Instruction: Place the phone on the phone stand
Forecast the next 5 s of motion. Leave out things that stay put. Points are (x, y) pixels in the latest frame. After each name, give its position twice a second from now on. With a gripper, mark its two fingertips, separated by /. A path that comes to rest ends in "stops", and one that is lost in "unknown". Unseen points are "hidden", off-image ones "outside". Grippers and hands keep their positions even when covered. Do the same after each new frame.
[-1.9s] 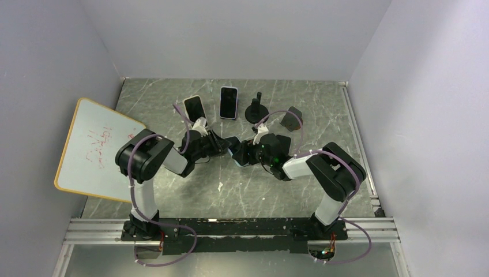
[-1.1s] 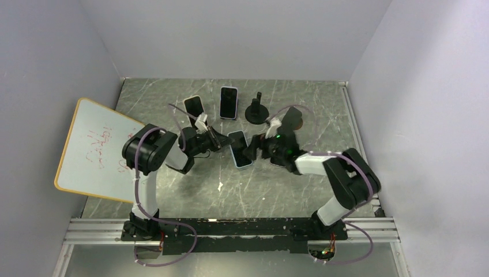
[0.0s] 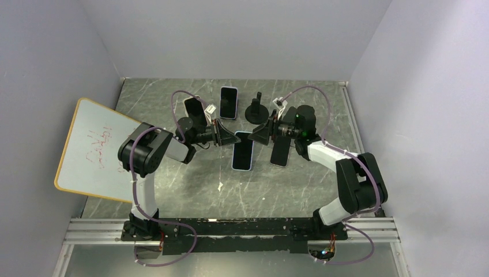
phone in light blue case: (243, 151) (243, 152) (242, 154) (268, 124) (292, 106) (294, 107) (295, 108) (293, 111) stops
robot's left gripper: (241, 140)/(241, 140) (242, 141)/(242, 141) (241, 140)/(242, 143) (231, 112)/(236, 122) (221, 112)/(232, 122) (218, 116)/(230, 126) (219, 120)/(231, 130) stops
robot's right gripper: (248, 136)/(252, 131) (247, 138)/(250, 134) (247, 137)/(247, 137) (272, 114)/(273, 113) (303, 95)/(304, 95) (305, 99)/(305, 99) (305, 96)/(306, 96) (306, 97)/(307, 97) (304, 103)/(305, 103) stops

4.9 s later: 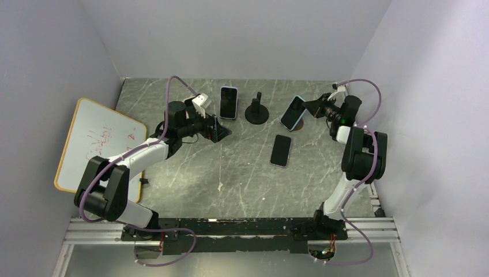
robot's left gripper: (219, 122)/(231, 131) (219, 122)/(231, 131) (219, 122)/(231, 131) (219, 122)/(231, 132) (219, 122)/(231, 132) (220, 122)/(231, 132) (220, 122)/(231, 132) (220, 122)/(231, 132) (220, 122)/(231, 132) (217, 120)/(229, 130) (200, 114)/(217, 122)
robot's right gripper: (305, 103)/(305, 103) (305, 103)/(306, 103) (305, 104)/(306, 103) (306, 104)/(306, 104) (306, 104)/(306, 104) (306, 104)/(307, 104) (306, 104)/(307, 103) (305, 103)/(306, 103) (298, 104)/(310, 103) (287, 89)/(306, 85) (240, 102)/(257, 98)

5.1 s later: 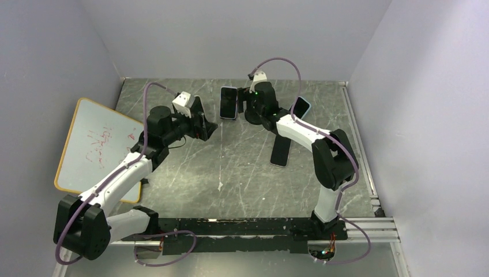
black phone with pink edge: (280, 150) (280, 150) (280, 150) (280, 150) (280, 150) (280, 150) (280, 150) (280, 150) (280, 150) (273, 152) (257, 160)
black phone stand with round base: (257, 110) (257, 110) (257, 111) (251, 129) (231, 136) stops
robot's left gripper: (199, 116)/(216, 124) (198, 118)/(215, 126) (198, 119)/(215, 126) (198, 120)/(215, 127) (196, 121)/(214, 128) (196, 122)/(214, 129) (196, 122)/(213, 128) (197, 123)/(214, 129) (199, 125)/(215, 131) (199, 131)/(215, 136) (210, 172)/(224, 173)
robot's right gripper: (238, 101)/(255, 97) (245, 105)/(261, 103) (251, 109)/(257, 108) (245, 132)/(250, 130) (229, 137)/(234, 134) (231, 134)/(250, 124) (267, 137)/(287, 140) (270, 143)/(290, 147) (271, 142)/(291, 146) (273, 140)/(288, 143) (247, 151)/(261, 153)

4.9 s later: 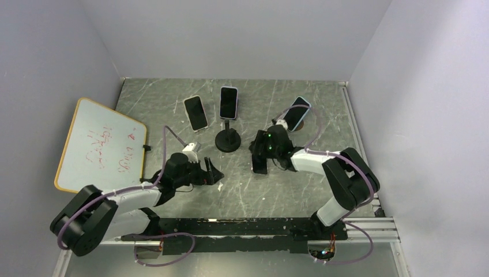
black phone with pink edge: (259, 158) (242, 170) (241, 171) (248, 166) (232, 167) (230, 176) (230, 176) (231, 171) (231, 171) (232, 170) (236, 166)
robot's left gripper: (208, 173)/(223, 174) (224, 174)/(237, 174) (238, 179)/(239, 179) (241, 174)/(242, 175) (221, 171)/(221, 172) (219, 177)/(219, 178) (219, 178)/(220, 179) (220, 172)/(221, 173) stops
robot's right gripper: (251, 148)/(265, 151) (235, 158)/(248, 162) (233, 159)/(247, 163) (250, 148)/(266, 145) (258, 138)/(261, 127) (239, 162)/(240, 152) (243, 157)/(244, 152) (244, 169)/(245, 157) (239, 174)/(238, 166) (237, 172)/(237, 169) (238, 174)/(237, 171)

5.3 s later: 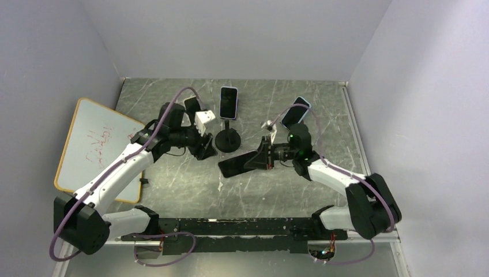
black phone with pink edge: (238, 164) (256, 141) (255, 142) (253, 140) (245, 142) (240, 152) (244, 173) (238, 158) (237, 148) (239, 155) (237, 158)
black phone stand with round base: (228, 137) (228, 137) (228, 137) (230, 138) (237, 148) (242, 155) stops
robot's left gripper: (210, 142)/(217, 152) (209, 138)/(217, 150) (222, 132)/(231, 145) (233, 132)/(235, 135) (245, 148)/(245, 150) (248, 152)/(249, 155) stops
robot's right gripper: (244, 165)/(245, 163) (261, 143)/(261, 141) (261, 144)/(261, 142) (258, 142)/(258, 140) (249, 144)/(249, 142) (244, 154)/(245, 152) (247, 176)/(248, 175) (241, 157)/(241, 154) (243, 145)/(243, 143) (244, 158)/(244, 156) (243, 165)/(244, 164)

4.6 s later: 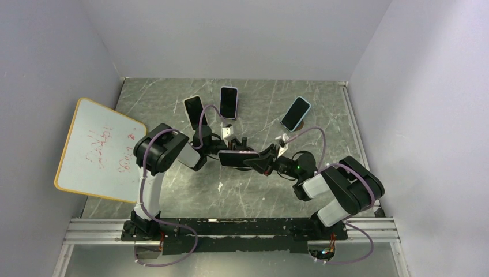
black phone with pink edge: (239, 158) (236, 158) (238, 152) (235, 149) (230, 149) (230, 146) (228, 143) stops
black phone stand with round base: (244, 155) (242, 153) (242, 152) (240, 149) (233, 147) (227, 144) stops
robot's left gripper: (250, 152)/(250, 155) (247, 150)/(247, 153) (247, 148)/(248, 151) (246, 145)/(246, 148) (239, 143)/(240, 145) (229, 137)/(231, 139) (223, 135)/(226, 136) stops
robot's right gripper: (245, 161)/(246, 159) (242, 166)/(242, 164) (242, 159)/(243, 157) (239, 153)/(247, 144) (247, 134)/(261, 127) (254, 125)/(264, 135) (246, 128)/(255, 144) (239, 127)/(247, 144) (235, 129)/(242, 145) (234, 129)/(240, 142) (225, 124)/(238, 129)

